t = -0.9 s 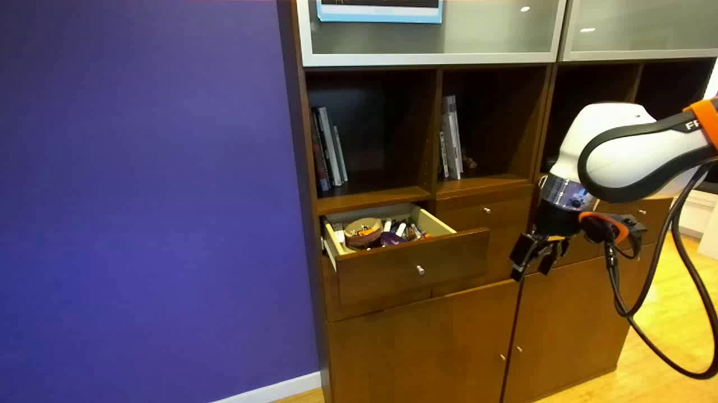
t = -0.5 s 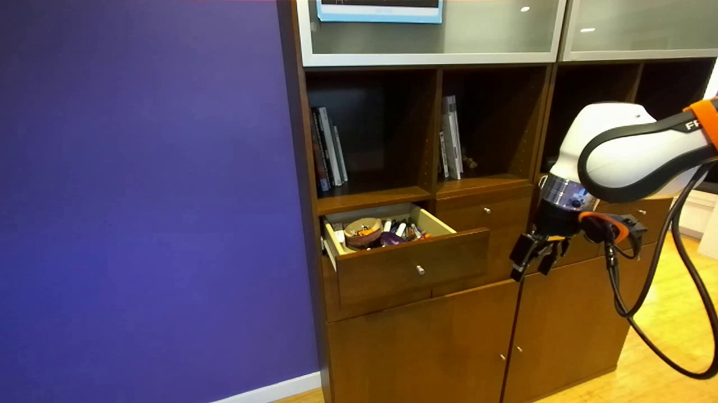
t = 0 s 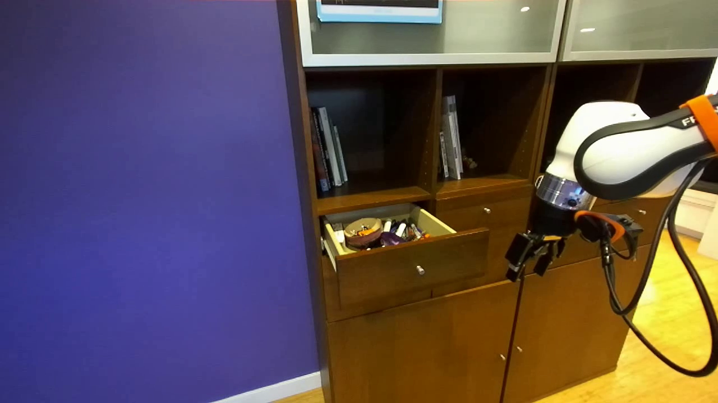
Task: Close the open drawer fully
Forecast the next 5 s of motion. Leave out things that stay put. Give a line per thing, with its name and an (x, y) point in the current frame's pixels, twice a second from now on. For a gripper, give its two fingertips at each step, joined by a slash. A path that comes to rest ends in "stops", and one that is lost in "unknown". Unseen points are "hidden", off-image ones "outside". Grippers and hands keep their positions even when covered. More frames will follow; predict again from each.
wooden drawer with metal knob: (405, 255) (405, 255) (404, 254) (401, 251) (395, 245) (389, 238) (382, 231) (378, 227) stops
gripper: (538, 273)/(512, 278) (502, 287)/(474, 285) (466, 269)/(453, 265) (447, 260)/(447, 260) (438, 249)/(438, 249) (426, 237)/(426, 237) (414, 232)/(414, 231) (407, 233)/(407, 232) (419, 252)/(419, 252) (472, 254)/(462, 254) (554, 236)/(521, 240)

